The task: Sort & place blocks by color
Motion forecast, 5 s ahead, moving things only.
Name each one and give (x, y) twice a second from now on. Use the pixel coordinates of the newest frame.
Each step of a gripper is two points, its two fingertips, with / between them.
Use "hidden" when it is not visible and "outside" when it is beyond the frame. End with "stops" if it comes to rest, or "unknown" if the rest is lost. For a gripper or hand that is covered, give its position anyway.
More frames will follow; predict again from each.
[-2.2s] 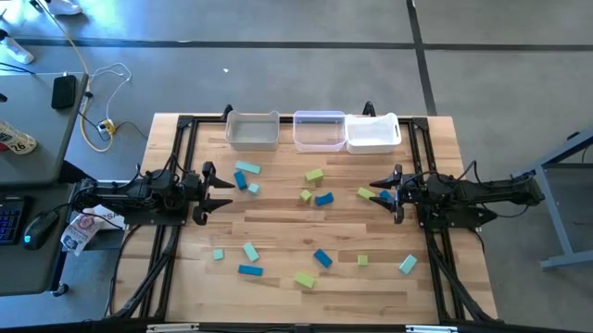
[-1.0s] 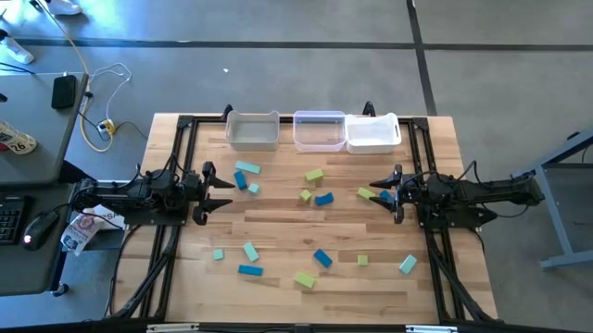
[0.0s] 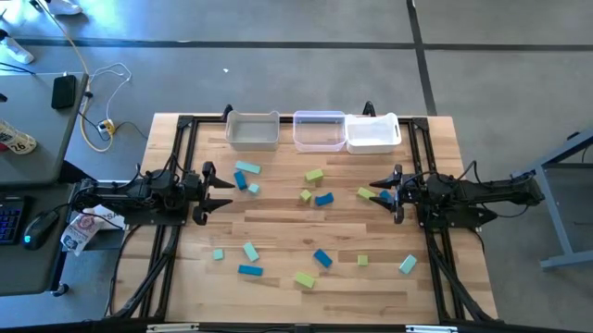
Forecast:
robot's left gripper: (235, 188)/(233, 201) (235, 186)/(233, 199) (235, 186)/(233, 199) (226, 170)/(227, 184) (238, 159)/(240, 174) (254, 165)/(253, 178) (257, 172)/(254, 185) (257, 178)/(254, 189) (256, 182)/(252, 193) (257, 186)/(254, 195) (258, 186)/(256, 191)

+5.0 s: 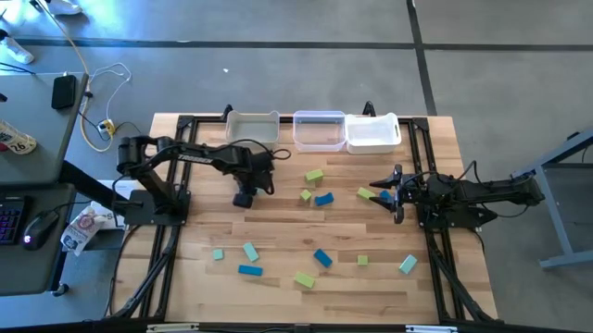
robot's left gripper: (258, 186)/(256, 191) (268, 149)/(268, 155) (255, 114)/(258, 119) (252, 119)/(255, 124) (255, 126)/(257, 131) (255, 133)/(257, 139) (254, 131)/(257, 139) (253, 122)/(257, 131) (262, 116)/(265, 126) (270, 133)/(272, 142) (274, 146)/(274, 156)
robot's right gripper: (369, 198)/(369, 186) (369, 198)/(369, 185) (369, 195)/(369, 183) (369, 195)/(369, 183) (369, 194)/(369, 184) (369, 187)/(371, 177) (371, 181)/(373, 172) (373, 171)/(376, 161) (357, 171)/(362, 159) (339, 179)/(342, 167) (328, 193)/(328, 181)

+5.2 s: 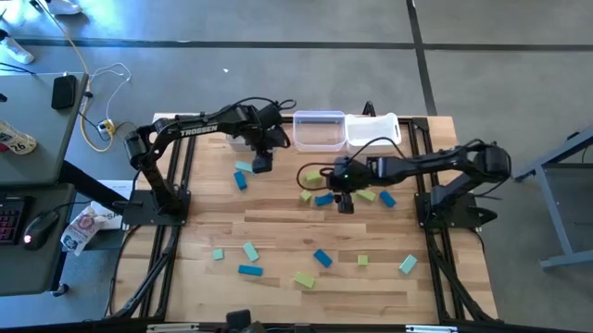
blue arch block: (323, 199) (323, 199) (323, 200) (326, 199) (327, 159) (328, 117) (320, 126) (317, 127) (318, 136) stops
robot's left gripper: (271, 150)/(271, 160) (270, 152)/(271, 162) (270, 152)/(271, 162) (269, 153)/(270, 163) (273, 162)/(273, 172) (276, 168)/(275, 178) (277, 169)/(276, 179) (277, 169)/(276, 179) (274, 171)/(273, 181) (267, 189)/(265, 198) (272, 202)/(269, 210)
robot's right gripper: (327, 197)/(327, 185) (329, 204)/(328, 192) (329, 204)/(328, 197) (331, 204)/(331, 198) (330, 163)/(332, 158) (328, 123)/(332, 119) (320, 132)/(324, 129) (319, 137)/(324, 133) (321, 142)/(327, 136) (320, 136)/(328, 129) (326, 141)/(333, 132)

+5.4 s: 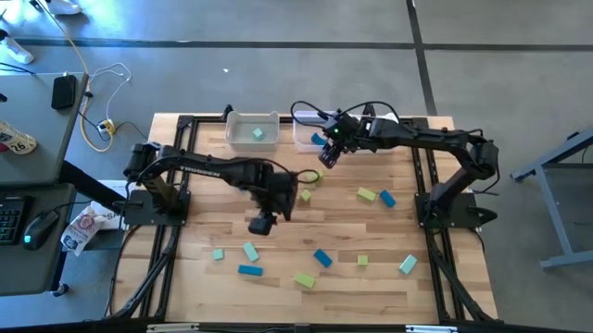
small green cube: (306, 195) hidden hidden hidden hidden hidden hidden hidden hidden hidden (311, 152)
robot's left gripper: (280, 215)/(276, 224) (301, 199)/(300, 214) (307, 188)/(310, 201) (305, 183)/(310, 195) (305, 185)/(310, 197) (305, 186)/(309, 197) (303, 186)/(307, 197) (305, 191)/(306, 196) (310, 178)/(310, 184) (309, 163)/(308, 169) (316, 147)/(315, 153)
robot's right gripper: (323, 149)/(331, 140) (329, 139)/(337, 130) (335, 133)/(343, 123) (335, 133)/(344, 124) (336, 133)/(344, 124) (336, 133)/(344, 124) (336, 133)/(344, 124) (335, 142)/(343, 132) (339, 159)/(344, 147) (326, 172)/(328, 158) (318, 163)/(320, 148)

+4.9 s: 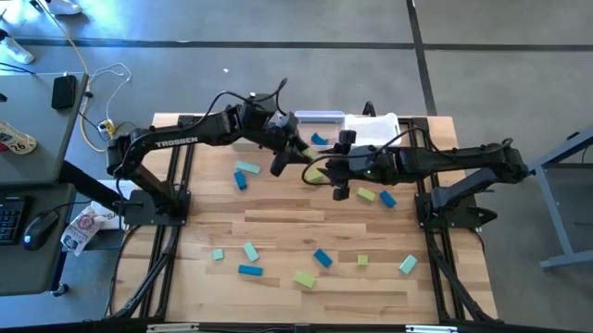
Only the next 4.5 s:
small green cube: (310, 154) (311, 146) (312, 138) (313, 131) (313, 131) (313, 130) (324, 119) (344, 101) (350, 94) hidden
robot's left gripper: (314, 153)/(313, 159) (318, 137)/(317, 142) (319, 133)/(318, 138) (320, 130)/(319, 134) (320, 131)/(319, 135) (320, 130)/(319, 136) (318, 127)/(316, 136) (300, 128)/(302, 138) (286, 130)/(289, 141) (282, 135)/(284, 146)
robot's right gripper: (318, 167)/(319, 152) (315, 150)/(319, 135) (313, 148)/(317, 134) (311, 144)/(317, 130) (312, 137)/(316, 128) (313, 136)/(317, 127) (324, 124)/(329, 117) (341, 105)/(347, 99) (356, 101)/(362, 96) (362, 113)/(369, 109)

